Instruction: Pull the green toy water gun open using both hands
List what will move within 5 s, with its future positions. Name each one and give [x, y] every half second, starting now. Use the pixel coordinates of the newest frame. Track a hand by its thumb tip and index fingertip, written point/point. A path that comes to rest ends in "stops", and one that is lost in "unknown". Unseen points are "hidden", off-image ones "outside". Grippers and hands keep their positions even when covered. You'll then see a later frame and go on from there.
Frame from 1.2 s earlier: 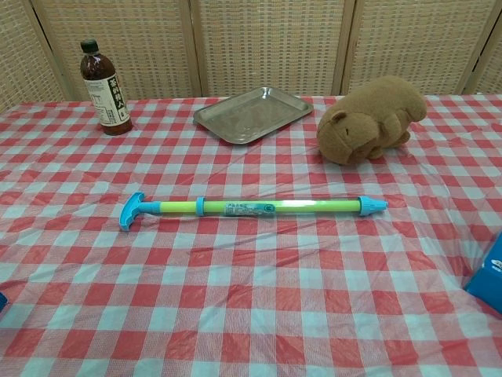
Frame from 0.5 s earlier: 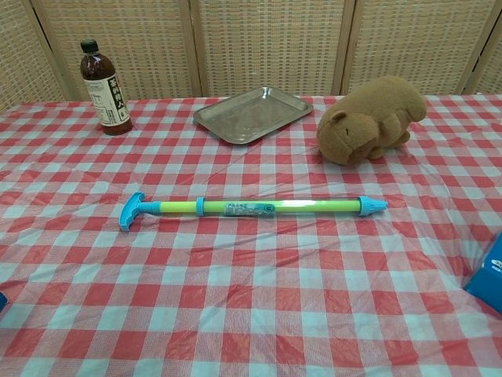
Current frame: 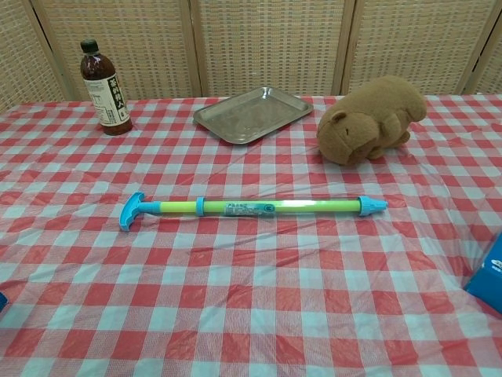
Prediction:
green and blue toy water gun: [252, 207] [252, 207] [252, 207] [252, 207] [252, 207] [252, 207] [252, 210] [253, 214] [242, 173] [237, 132] [248, 111]
left robot hand: outside outside [85, 152]/[93, 135] [133, 178]/[140, 165] [150, 197]/[157, 184] [160, 213]/[167, 201] [160, 213]/[166, 201] [160, 210]/[165, 199] [147, 168]/[152, 156] [138, 129]/[142, 116] [139, 107]/[144, 94]
right robot hand: outside outside outside outside outside outside outside outside outside [493, 152]/[469, 79] [445, 141]/[426, 82]

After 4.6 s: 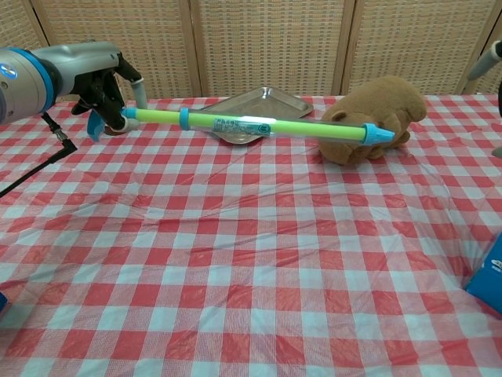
green and blue toy water gun: [240, 125] [250, 108] [262, 110] [266, 109] [268, 109] [270, 112] [276, 120] [271, 117] [259, 109] [249, 106] [247, 110]
left robot hand: [139, 123]/[143, 110] [140, 103]/[144, 90] [148, 106]/[152, 93] [150, 106]/[154, 92] [148, 106]/[152, 93] [148, 111]/[153, 97] [161, 121]/[165, 107] [144, 117]/[147, 104] [106, 106]/[109, 93] [65, 104]/[69, 90] [42, 111]/[46, 97]
right robot hand: [493, 152]/[469, 79] [433, 138]/[415, 82] [409, 139]/[399, 95] [399, 142]/[391, 104] [400, 139]/[398, 108] [401, 136]/[401, 109] [397, 139]/[396, 114] [407, 139]/[408, 113] [424, 135]/[427, 111] [441, 134]/[443, 109] [456, 135]/[458, 110]

